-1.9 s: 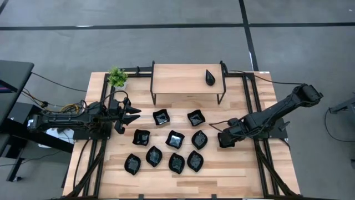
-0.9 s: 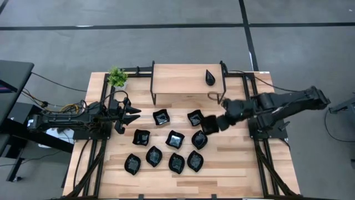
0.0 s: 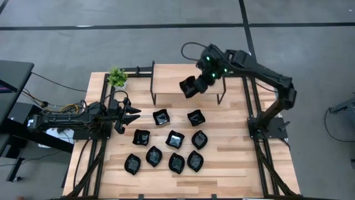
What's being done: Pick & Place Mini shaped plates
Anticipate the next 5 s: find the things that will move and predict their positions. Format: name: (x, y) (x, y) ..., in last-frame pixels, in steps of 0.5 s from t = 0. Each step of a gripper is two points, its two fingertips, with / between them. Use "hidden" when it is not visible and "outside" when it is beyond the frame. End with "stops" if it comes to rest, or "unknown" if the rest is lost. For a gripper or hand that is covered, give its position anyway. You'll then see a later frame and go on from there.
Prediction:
black square mini plate: (190, 87) (191, 78) (191, 81) stops
robot's right gripper: (196, 84)/(196, 84) (196, 76)/(196, 76) (196, 79)/(196, 79) (193, 76)/(193, 76) (192, 76)/(192, 76) (191, 74)/(191, 74) (194, 80)/(194, 80) (197, 119)/(198, 118) (202, 129)/(202, 129) (203, 124)/(204, 124) (203, 119)/(205, 118)

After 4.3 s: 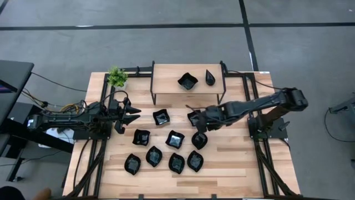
black square mini plate: (196, 118) (196, 118) (196, 118) (195, 118) (195, 117) (194, 118) (194, 119) (193, 120) (189, 121) (182, 114) (179, 101)
robot's right gripper: (206, 128)/(207, 128) (203, 120)/(205, 119) (201, 118)/(203, 117) (199, 119)/(202, 118) (200, 118)/(202, 117) (198, 119)/(201, 118) (197, 122)/(199, 121) (197, 122)/(198, 121) (192, 118)/(192, 118) (184, 118)/(184, 118) (181, 84)/(181, 84)

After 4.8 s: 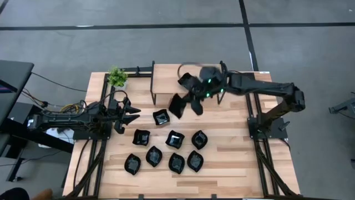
black square mini plate: (177, 106) (181, 94) (185, 83) (187, 75) (187, 77) (187, 78) stops
robot's right gripper: (180, 102)/(180, 102) (195, 67)/(195, 67) (197, 69)/(197, 69) (194, 75)/(194, 75) (193, 77)/(193, 77) (194, 76)/(194, 76) (194, 78)/(194, 78) (193, 79)/(193, 79) (193, 78)/(194, 77) stops

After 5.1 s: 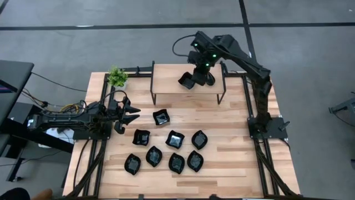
robot's left gripper: (141, 111)/(140, 115) (140, 110)/(139, 115) (140, 110)/(139, 115) (148, 114)/(147, 118) (157, 115)/(156, 119) (162, 117)/(162, 121) (153, 119)/(155, 122) (137, 128)/(141, 130) (131, 136)/(135, 137) (133, 136)/(137, 138) (136, 137)/(140, 139)
robot's right gripper: (193, 77)/(194, 75) (193, 75)/(193, 73) (186, 90)/(187, 88) (196, 101)/(196, 99) (209, 102)/(210, 100) (217, 102)/(217, 100) stops

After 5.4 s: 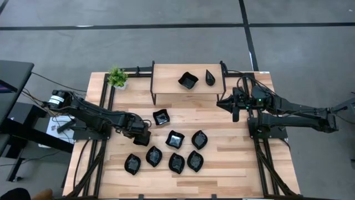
black square mini plate: (142, 138) (143, 138) (143, 139) (148, 136) (165, 114) (182, 88) (187, 75) stops
robot's left gripper: (136, 137)/(140, 138) (137, 136)/(140, 137) (139, 136)/(139, 136) (144, 132)/(144, 132) (162, 109)/(162, 109) (179, 82)/(179, 82) (182, 71)/(182, 71) stops

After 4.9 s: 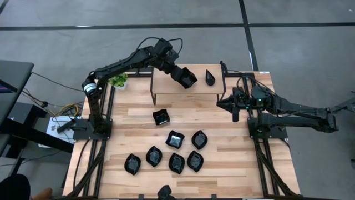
robot's left gripper: (182, 73)/(182, 73) (182, 72)/(183, 73) (180, 68)/(182, 71) (169, 96)/(170, 100) (160, 112)/(162, 115) (162, 122)/(163, 126) (163, 124)/(165, 128) (163, 122)/(165, 126) (163, 122)/(165, 126) (164, 123)/(164, 123) (166, 122)/(166, 122)

